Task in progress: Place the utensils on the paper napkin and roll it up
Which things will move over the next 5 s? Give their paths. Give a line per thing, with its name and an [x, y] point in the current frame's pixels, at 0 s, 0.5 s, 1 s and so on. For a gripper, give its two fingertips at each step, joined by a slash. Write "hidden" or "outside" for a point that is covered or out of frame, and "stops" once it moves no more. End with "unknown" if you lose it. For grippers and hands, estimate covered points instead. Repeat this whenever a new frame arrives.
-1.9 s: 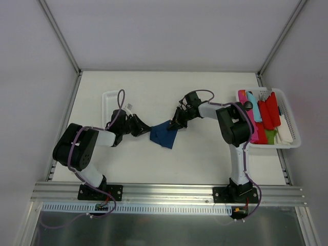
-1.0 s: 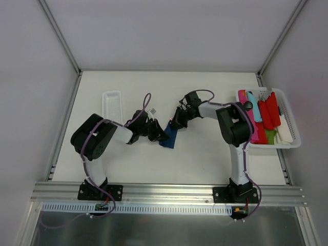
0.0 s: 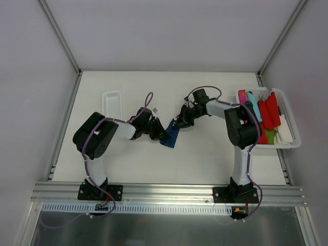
robot's left gripper: [169, 138]/[169, 138] [169, 138]/[169, 137] [171, 137]/[171, 137] [178, 139]/[179, 139] [180, 141]/[180, 141] [181, 142]/[181, 142] [180, 142]/[183, 141] [181, 142]/[186, 139] [180, 143]/[185, 140] [175, 145]/[179, 143] [174, 147]/[175, 147]
robot's right gripper: [174, 128]/[174, 128] [176, 130]/[176, 130] [176, 131]/[176, 131] [175, 131]/[175, 131] [175, 131]/[175, 131] [175, 131]/[175, 131] [181, 124]/[182, 125] [175, 127]/[176, 128] [175, 134]/[176, 135] stops

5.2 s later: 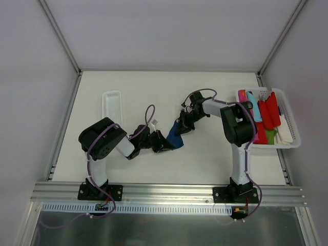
blue napkin bundle with utensils: [175, 136] [175, 136] [174, 136] [172, 139] stops
robot's left gripper: [173, 148]/[174, 147] [173, 141]/[174, 140] [173, 140]/[174, 139] [168, 147]/[169, 146] stops
robot's right gripper: [175, 135]/[176, 135] [175, 134]/[175, 135] [175, 135]/[175, 135] [173, 140]/[173, 140] [173, 140]/[173, 141] [173, 138]/[173, 138] [177, 131]/[179, 131] [177, 133]/[182, 134] [173, 133]/[179, 134] [172, 132]/[176, 132] [173, 132]/[173, 132]

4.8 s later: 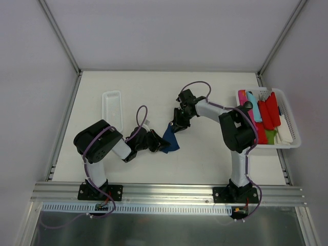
blue napkin bundle with utensils: [170, 139] [169, 139] [167, 138] [167, 137] [167, 133] [167, 132] [166, 133] [165, 134] [165, 135] [164, 135] [163, 132]
robot's left gripper: [169, 144]/[169, 144] [169, 144]/[169, 143] [161, 141]/[166, 137] [150, 132]/[158, 128] [153, 130]/[159, 127] [154, 125]/[158, 126] [158, 122]/[159, 124] [160, 123]/[161, 126] [161, 122]/[161, 126] [164, 126]/[164, 128] [164, 125]/[164, 125]
robot's right gripper: [172, 131]/[175, 132] [173, 131]/[173, 131] [171, 131]/[171, 131] [170, 128]/[170, 128] [169, 123]/[169, 123] [169, 122]/[169, 122] [168, 121]/[168, 121] [165, 124]/[165, 124] [164, 124]/[164, 124] [163, 124]/[163, 124] [162, 121]/[163, 121]

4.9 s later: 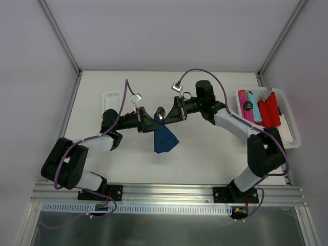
blue napkin bundle with utensils: [164, 134] [160, 121] [153, 115] [151, 115] [150, 116] [151, 117] [152, 116] [152, 114] [153, 114] stops
robot's left gripper: [164, 126]/[164, 126] [158, 114]/[158, 115] [146, 105]/[146, 105] [146, 107]/[146, 107] [147, 108]/[147, 108] [149, 109]/[149, 109] [150, 109]/[151, 109] [152, 107]/[152, 107] [153, 107]/[153, 107] stops
robot's right gripper: [162, 123]/[162, 123] [174, 107]/[175, 107] [175, 106]/[175, 106] [160, 119]/[163, 116] [154, 122]/[159, 118] [153, 123]/[159, 117] [152, 125]/[157, 118] [152, 121]/[154, 119] [152, 117]/[153, 118] [153, 119]/[153, 119] [153, 122]/[153, 122]

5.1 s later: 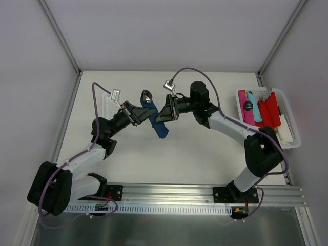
blue napkin bundle with utensils: [155, 116] [156, 116] [157, 116] [157, 116] [158, 117] [158, 117] [159, 117] [160, 117] [182, 113] [218, 106] [258, 110]
robot's left gripper: [155, 108]/[155, 109] [152, 108]/[153, 109] [149, 111]/[152, 113] [158, 112]/[160, 114] [160, 111]/[160, 112] [161, 112]/[161, 112] [162, 112]/[162, 112] [162, 112]/[162, 112] [159, 109]/[161, 112] [154, 112]/[162, 115] [156, 115]/[164, 117]
robot's right gripper: [153, 122]/[153, 122] [154, 123]/[154, 123] [155, 123]/[155, 123] [155, 123]/[155, 123] [156, 123]/[156, 123] [157, 125]/[157, 123] [158, 126]/[158, 125] [158, 127]/[159, 126] [166, 126]/[166, 126] [210, 120]/[210, 120] [256, 118]/[257, 118]

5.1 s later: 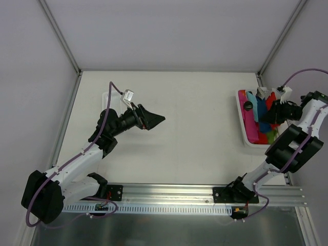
blue napkin bundle with utensils: [263, 112] [264, 114] [264, 118] [261, 124] [261, 124] [261, 124] [261, 126] stops
robot's left gripper: [156, 114]/[165, 117] [159, 115]/[167, 117] [155, 117]/[164, 121] [155, 118]/[164, 122] [155, 118]/[164, 122] [155, 118]/[164, 122] [155, 118]/[164, 122] [155, 119]/[164, 122] [154, 119]/[164, 122] [149, 116]/[161, 117] [132, 113]/[147, 111]
robot's right gripper: [259, 119]/[260, 119] [262, 124]/[263, 123] [260, 125]/[260, 125] [257, 129]/[257, 129] [258, 130]/[259, 130] [257, 132]/[258, 132] [257, 133]/[258, 134] [257, 134]/[260, 136] [256, 133]/[262, 138] [265, 125]/[279, 125] [239, 104]/[256, 100]

